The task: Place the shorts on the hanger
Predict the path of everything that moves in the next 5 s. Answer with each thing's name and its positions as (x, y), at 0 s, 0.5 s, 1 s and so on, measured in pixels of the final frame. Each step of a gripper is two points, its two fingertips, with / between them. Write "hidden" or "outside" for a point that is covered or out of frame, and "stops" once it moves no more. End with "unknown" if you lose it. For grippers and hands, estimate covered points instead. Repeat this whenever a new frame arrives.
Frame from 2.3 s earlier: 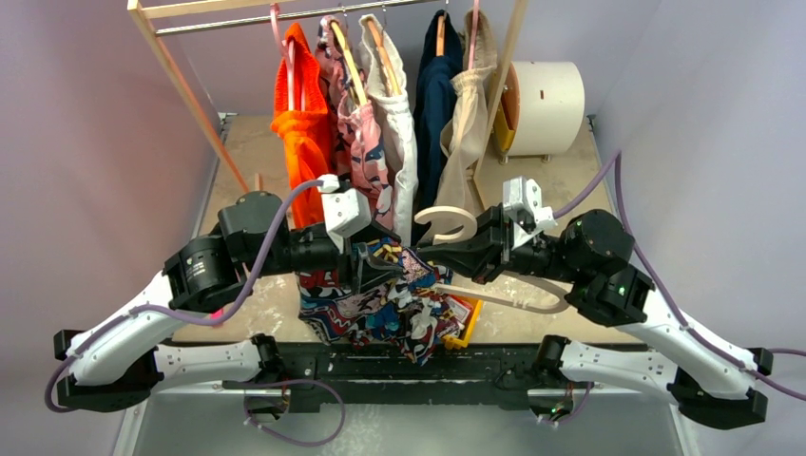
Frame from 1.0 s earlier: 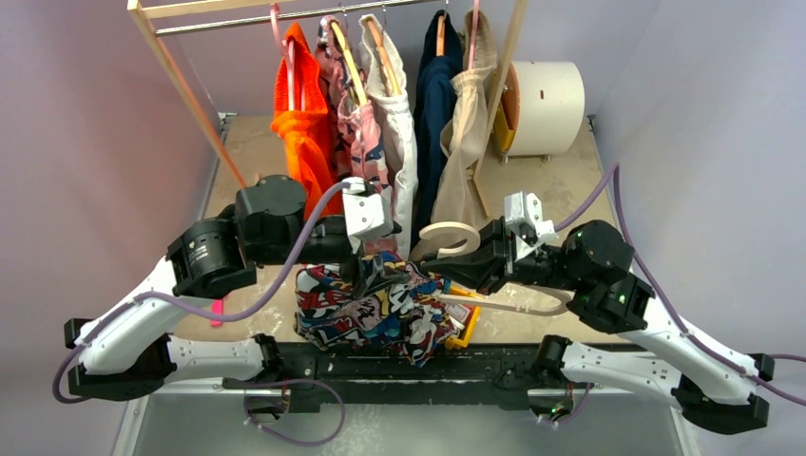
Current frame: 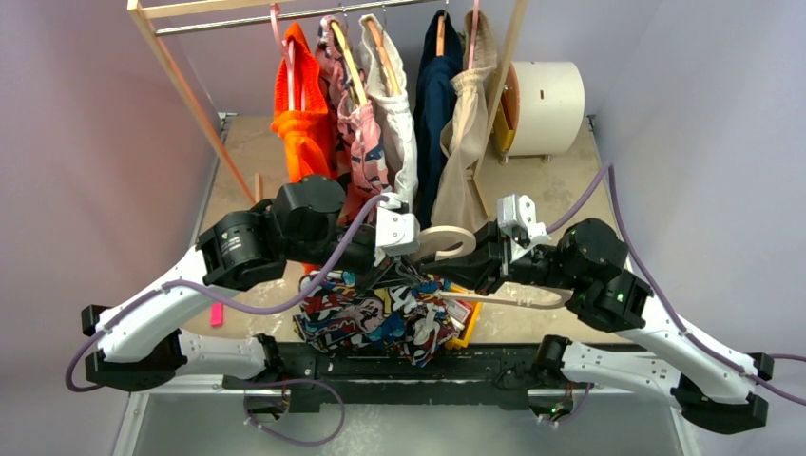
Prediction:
beige plastic hanger: (437, 281) (436, 273) (423, 267) (424, 270) (426, 272) (424, 275) (424, 276) (425, 277) (426, 276) stops
robot's left gripper: (419, 276)/(419, 279) (414, 271)/(414, 275) (408, 266)/(408, 269) (408, 272)/(408, 276) (407, 272)/(408, 276) (414, 265)/(415, 280) (414, 259)/(417, 286) (382, 230)/(389, 270) (388, 244)/(394, 279) (402, 268)/(403, 274) (415, 257)/(416, 278)
robot's right gripper: (420, 264)/(420, 263) (415, 270)/(416, 254) (426, 265)/(429, 237) (417, 253)/(420, 233) (413, 253)/(413, 252) (411, 254)/(411, 253) (409, 254)/(409, 253) (415, 256)/(415, 255) stops

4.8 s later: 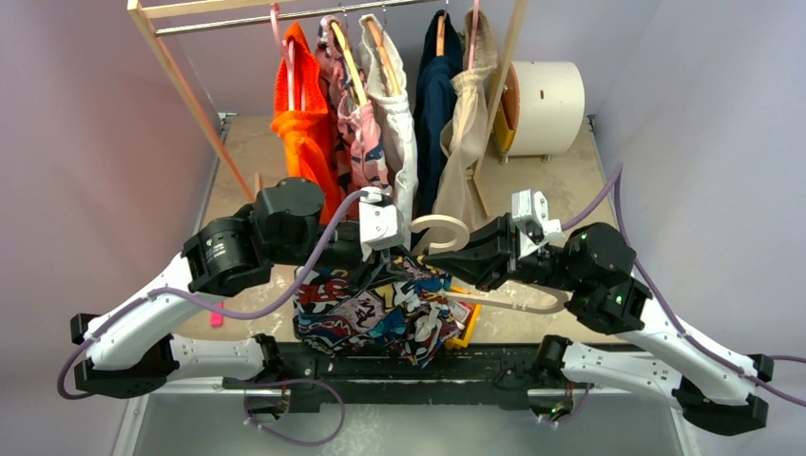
colorful comic-print shorts: (375, 309) (373, 310) (371, 308) (369, 307) (373, 310) (373, 310) (351, 296) (324, 285) (324, 298) (322, 305) (322, 305)
beige plastic hanger: (433, 275) (428, 276) (426, 276) (423, 276) (422, 275) (423, 277) (372, 238) (321, 208) (332, 227) (334, 239) (335, 242)
robot's left gripper: (412, 260)/(414, 276) (423, 259)/(424, 276) (411, 248)/(415, 281) (391, 244)/(396, 278) (409, 265)/(411, 278) (411, 274)/(412, 278) (367, 240)/(368, 244) (299, 191)/(301, 196) (317, 238)/(319, 243) (325, 248)/(326, 253) (326, 251)/(327, 256)
robot's right gripper: (420, 254)/(420, 253) (415, 255)/(415, 254) (416, 256)/(416, 255) (413, 256)/(413, 255) (411, 256)/(411, 255) (411, 259)/(411, 257) (434, 258)/(446, 210) (442, 246)/(463, 214) (411, 240)/(436, 228) (402, 280)/(421, 270) (401, 302)/(416, 290)

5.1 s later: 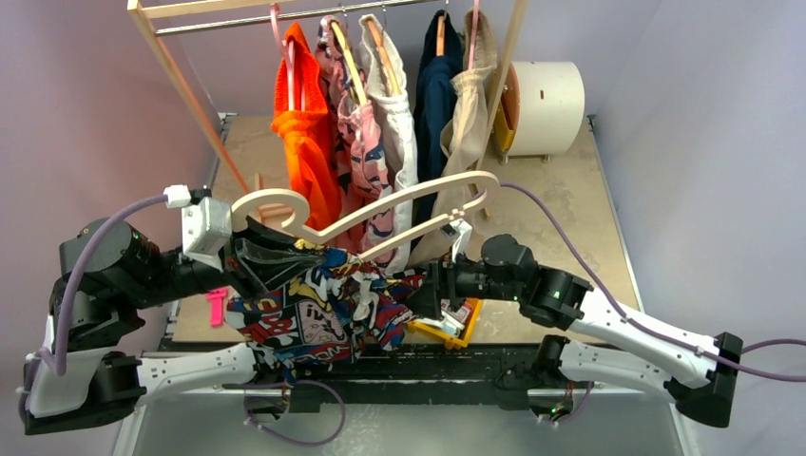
colorful comic-print shorts: (322, 305) (323, 305) (331, 297) (325, 306) (328, 308) (335, 308) (340, 307) (358, 277) (371, 264) (376, 277) (368, 282)
beige plastic hanger: (335, 243) (332, 243) (332, 241) (323, 259) (328, 265) (340, 268) (352, 270) (355, 256) (353, 245) (360, 249) (362, 254)
robot's left gripper: (325, 249)/(326, 254) (323, 246)/(324, 251) (321, 246)/(323, 251) (311, 266)/(313, 270) (313, 272)/(315, 275) (323, 275)/(325, 279) (335, 274)/(338, 277) (341, 255)/(344, 258) (348, 236)/(350, 239) (349, 247)/(352, 250) (338, 243)/(341, 246)
robot's right gripper: (402, 307)/(418, 294) (404, 313)/(409, 307) (433, 236)/(433, 236) (443, 228)/(443, 228) (451, 222)/(452, 222) (457, 222)/(457, 222) (442, 220)/(442, 220) (394, 169)/(394, 169) (358, 165)/(358, 165) (372, 205)/(372, 205) (401, 236)/(417, 210)

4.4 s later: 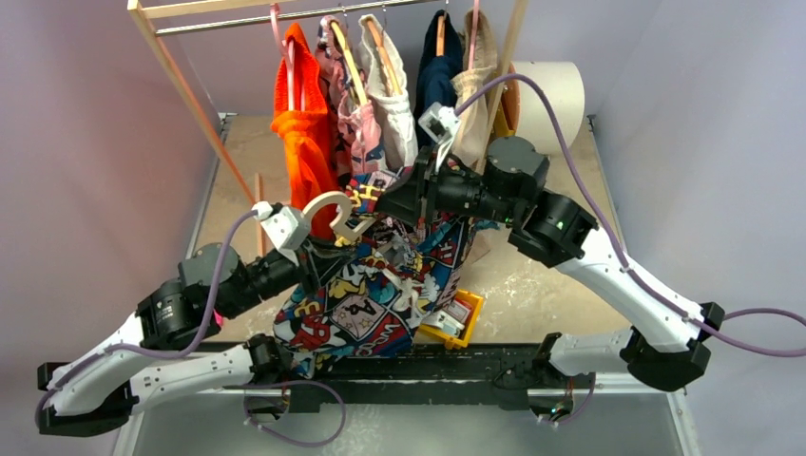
colorful comic-print shorts: (377, 276) (369, 281) (362, 287) (365, 290) (373, 290) (368, 285) (366, 283) (359, 282) (357, 281) (361, 286) (364, 290)
beige plastic hanger: (360, 248) (361, 253) (363, 258) (368, 258) (376, 261) (368, 260) (363, 257) (354, 257) (352, 255) (358, 259) (362, 260)
robot's left gripper: (352, 247)/(355, 250) (339, 242)/(342, 245) (351, 258)/(353, 262) (357, 260)/(359, 263) (364, 262)/(366, 265) (353, 263)/(355, 266) (344, 259)/(347, 262) (335, 253)/(338, 257) (327, 253)/(330, 257) (343, 266)/(345, 269) (343, 264)/(345, 267)
robot's right gripper: (370, 201)/(370, 201) (400, 237)/(414, 214) (403, 205)/(423, 171) (385, 235)/(405, 200) (388, 229)/(404, 202) (414, 206)/(414, 206) (435, 221)/(435, 221) (433, 230)/(433, 230) (439, 234)/(455, 223) (415, 218)/(440, 191) (404, 235)/(428, 206)

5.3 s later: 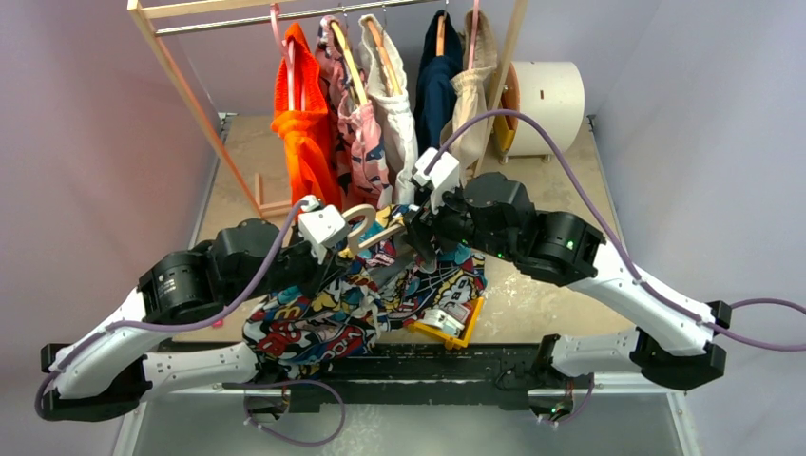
colorful comic-print shorts: (365, 292) (364, 293) (366, 289) (368, 286) (368, 285) (369, 281) (375, 276) (374, 277) (375, 273) (380, 263) (380, 275)
beige plastic hanger: (364, 261) (363, 262) (362, 259) (365, 262) (367, 265) (363, 261) (373, 270) (375, 261) (377, 253) (379, 247) (377, 256)
robot's left gripper: (346, 263)/(348, 266) (345, 264)/(347, 267) (342, 262)/(345, 265) (342, 268)/(344, 272) (343, 266)/(345, 269) (338, 263)/(341, 266) (353, 277)/(355, 280) (339, 252)/(341, 255) (363, 253)/(366, 256) (367, 246)/(370, 249) (366, 255)/(368, 259)
robot's right gripper: (403, 234)/(425, 207) (410, 228)/(423, 214) (422, 215)/(422, 214) (447, 198)/(447, 198) (448, 194)/(449, 194) (447, 189)/(447, 189) (453, 157)/(453, 157) (442, 174)/(442, 174) (395, 171)/(395, 171) (370, 164)/(373, 163) (384, 206)/(406, 180)

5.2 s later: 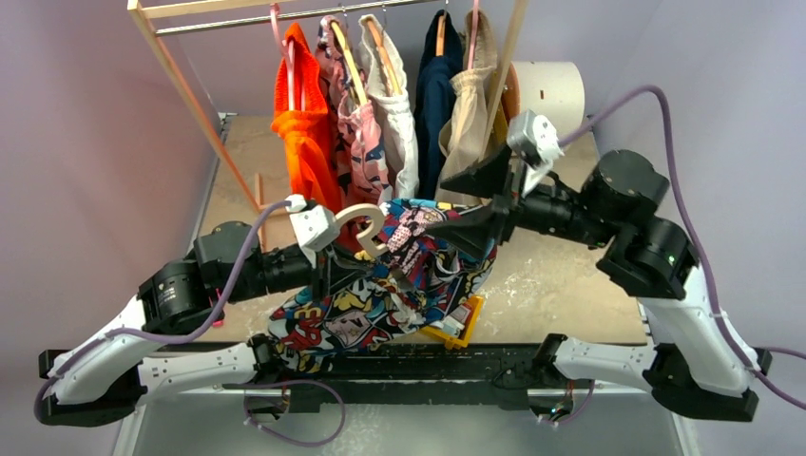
colorful comic-print shorts: (380, 281) (395, 295) (400, 297) (405, 294) (407, 264) (409, 226) (408, 296) (423, 290) (434, 303) (432, 310) (427, 310)
beige plastic hanger: (378, 261) (398, 273) (402, 272) (417, 262) (439, 237) (464, 196) (434, 238) (426, 234) (420, 252) (419, 264) (416, 262)
robot's left gripper: (371, 264)/(372, 268) (386, 279)/(388, 282) (392, 276)/(393, 280) (365, 256)/(373, 275) (287, 207)/(304, 236) (203, 142)/(218, 182) (219, 152)/(235, 189) (280, 177)/(297, 212) (363, 223)/(377, 258) (394, 235)/(403, 272) (402, 262)/(403, 266)
robot's right gripper: (422, 223)/(435, 182) (400, 256)/(403, 214) (389, 261)/(387, 238) (400, 240)/(400, 239) (418, 207)/(418, 206) (492, 142)/(492, 140) (440, 199)/(440, 197) (417, 192)/(417, 191) (409, 228)/(409, 227) (409, 238)/(409, 236) (406, 238)/(406, 237)

